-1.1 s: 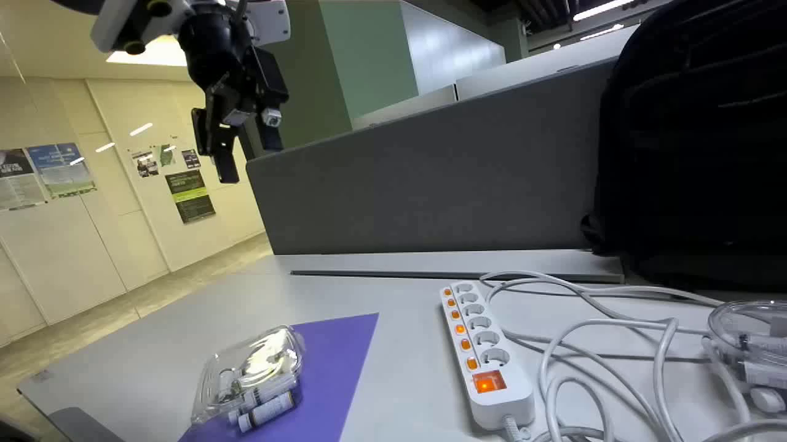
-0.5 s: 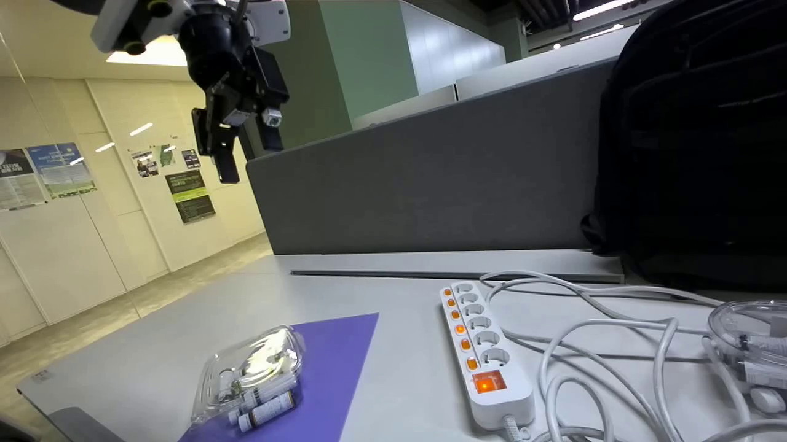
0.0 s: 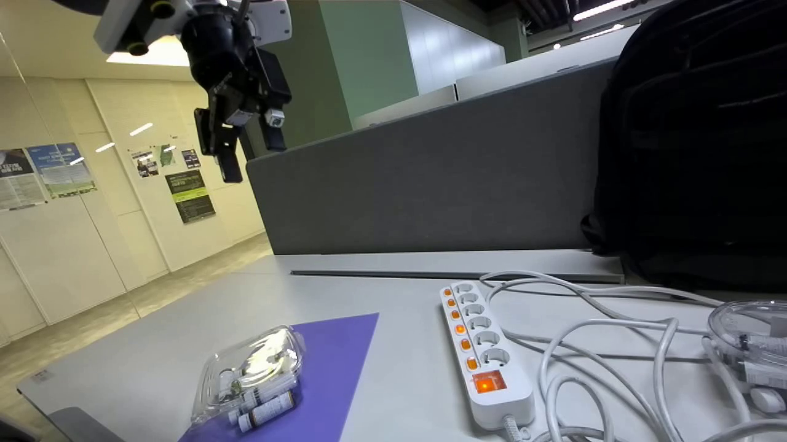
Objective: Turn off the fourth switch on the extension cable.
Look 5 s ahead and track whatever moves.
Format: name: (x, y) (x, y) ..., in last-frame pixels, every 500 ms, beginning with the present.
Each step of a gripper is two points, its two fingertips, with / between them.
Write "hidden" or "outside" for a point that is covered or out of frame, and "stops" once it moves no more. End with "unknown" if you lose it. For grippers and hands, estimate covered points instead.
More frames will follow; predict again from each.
gripper: (278, 151)/(236, 180) (337, 175)/(300, 193) (391, 219)/(374, 222) (416, 241)/(416, 241) (426, 265)/(426, 265) (429, 268)/(429, 268) (441, 295)/(440, 294) (456, 316)/(455, 316) (457, 317)/(457, 317) (457, 317)/(457, 317) (460, 323)/(460, 322)

